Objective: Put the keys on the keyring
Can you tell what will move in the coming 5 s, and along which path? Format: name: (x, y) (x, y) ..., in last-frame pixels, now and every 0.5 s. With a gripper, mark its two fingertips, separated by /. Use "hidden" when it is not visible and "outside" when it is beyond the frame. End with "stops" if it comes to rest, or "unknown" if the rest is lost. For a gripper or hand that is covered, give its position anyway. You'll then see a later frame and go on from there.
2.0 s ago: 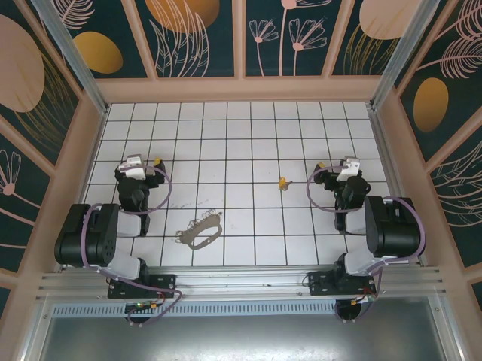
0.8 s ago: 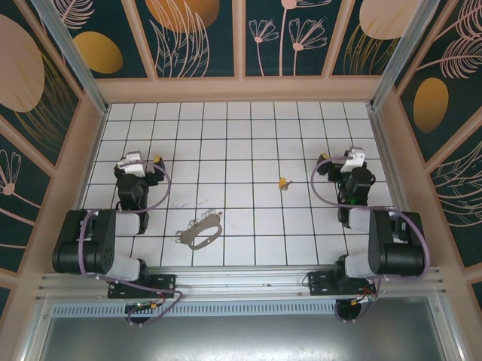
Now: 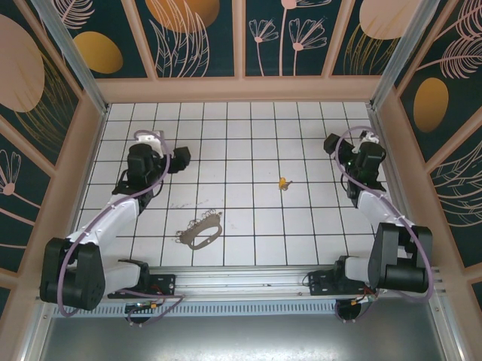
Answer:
robot's left gripper: (162, 151)/(184, 149) (202, 180)/(215, 183) (221, 205)/(226, 207) (219, 212)/(221, 213) (217, 215)/(219, 216) (212, 210)/(214, 211) (219, 205)/(224, 207) (220, 211)/(223, 212) (216, 212)/(220, 213) stops
robot's right gripper: (332, 137)/(351, 149) (285, 169)/(303, 177) (280, 179)/(296, 187) (277, 178)/(293, 186) (275, 180)/(291, 187) stops

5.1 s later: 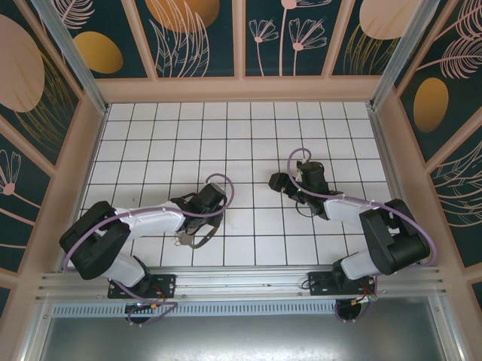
metal keyring holder plate: (197, 228) (212, 207) (227, 186) (254, 154) (251, 146) (257, 152) (262, 155) (266, 158) (270, 162) (262, 161) (261, 153)
robot's left gripper: (213, 210)/(218, 212) (214, 210)/(214, 210) (231, 178)/(232, 178) (247, 139)/(247, 139) (253, 128)/(253, 129) (258, 134)/(258, 134) (261, 139)/(261, 139) (263, 139)/(263, 140) (263, 142)/(263, 142) (262, 141)/(262, 141) (261, 136)/(262, 141)
robot's right gripper: (272, 180)/(288, 188) (271, 178)/(288, 185) (273, 150)/(288, 156) (284, 127)/(295, 131) (282, 122)/(291, 125) (275, 129)/(279, 127) (269, 132)/(271, 129) (267, 135)/(268, 132) (266, 139)/(267, 137) stops

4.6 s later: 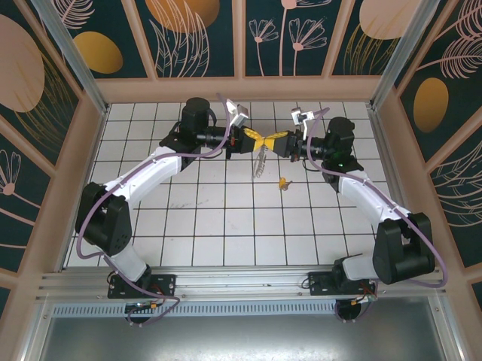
metal keyring holder plate: (260, 160) (261, 151) (262, 143) (262, 137) (259, 137) (256, 137) (254, 140) (251, 142) (254, 144) (259, 145) (260, 146)
robot's left gripper: (262, 141)/(262, 141) (259, 131)/(262, 140) (242, 111)/(250, 122) (244, 116)/(249, 124) (246, 115)/(249, 123) (249, 117)/(251, 123) (250, 116)/(251, 121) (251, 118)/(251, 118) (258, 120)/(258, 120) (260, 124)/(260, 124) (260, 126)/(260, 126)
robot's right gripper: (265, 141)/(266, 140) (266, 138)/(266, 138) (269, 127)/(269, 127) (266, 116)/(266, 116) (264, 115)/(264, 115) (261, 117)/(261, 117) (256, 121)/(256, 121) (256, 122)/(256, 121) (280, 117)/(284, 114) (269, 129)/(271, 125) (265, 130)/(267, 126)

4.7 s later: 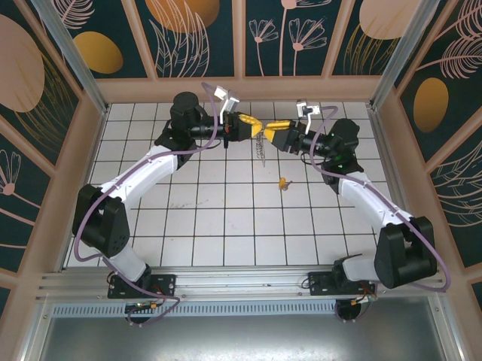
metal keyring holder plate: (261, 146) (259, 146) (257, 147) (255, 147) (260, 137) (259, 132) (256, 133) (257, 133) (262, 138) (262, 140) (267, 143)
robot's left gripper: (260, 125)/(260, 126) (260, 126)/(260, 126) (259, 126)/(260, 126) (258, 120)/(260, 127) (248, 106)/(251, 112) (253, 108)/(253, 112) (255, 109)/(255, 113) (256, 109)/(256, 110) (260, 114)/(261, 114) (264, 118)/(264, 119) (264, 121)/(264, 121)
robot's right gripper: (265, 131)/(267, 126) (264, 130)/(266, 127) (262, 129)/(263, 127) (262, 126)/(262, 126) (268, 115)/(268, 115) (268, 109)/(268, 109) (261, 112)/(261, 112) (260, 112)/(260, 112) (284, 110)/(287, 105) (278, 122)/(281, 117) (269, 122)/(270, 120)

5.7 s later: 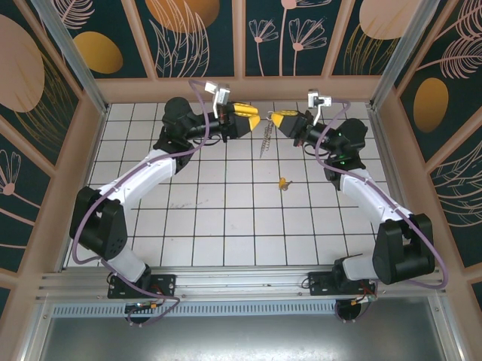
metal keyring holder plate: (267, 137) (265, 134) (263, 135) (258, 135) (257, 132) (260, 136) (265, 141) (265, 145) (266, 138) (268, 132) (263, 134)
robot's left gripper: (256, 111)/(258, 118) (257, 108)/(257, 113) (257, 108)/(257, 112) (259, 109)/(259, 113) (259, 111)/(259, 112) (262, 115)/(262, 116) (262, 121)/(262, 122) (262, 122)/(262, 123) (254, 113)/(257, 122) (255, 106)/(256, 112) (257, 107)/(257, 112)
robot's right gripper: (273, 115)/(273, 115) (269, 110)/(269, 110) (265, 111)/(265, 111) (264, 111)/(264, 111) (264, 110)/(264, 110) (285, 112)/(287, 107) (272, 122)/(274, 117) (266, 123)/(267, 122) (271, 117)/(271, 117) (271, 109)/(271, 109) (265, 111)/(265, 111)

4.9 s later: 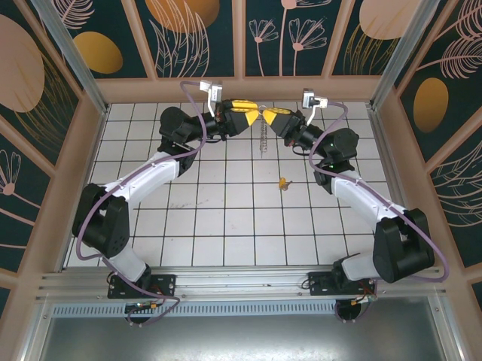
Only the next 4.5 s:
metal keyring holder plate: (264, 134) (260, 136) (259, 136) (258, 135) (258, 133) (258, 132) (265, 139) (264, 144) (260, 143) (252, 135)
robot's left gripper: (256, 107)/(257, 112) (259, 109)/(259, 114) (260, 109)/(260, 111) (260, 109)/(260, 113) (260, 111)/(260, 113) (261, 111)/(261, 111) (262, 117)/(262, 118) (261, 120)/(261, 120) (260, 119)/(261, 120) (253, 119)/(254, 119)
robot's right gripper: (265, 111)/(265, 111) (264, 112)/(264, 112) (264, 112)/(264, 112) (264, 111)/(264, 111) (265, 111)/(265, 111) (266, 110)/(266, 110) (294, 107)/(298, 106) (296, 134)/(304, 140) (293, 145)/(304, 154) (283, 168)/(293, 173)

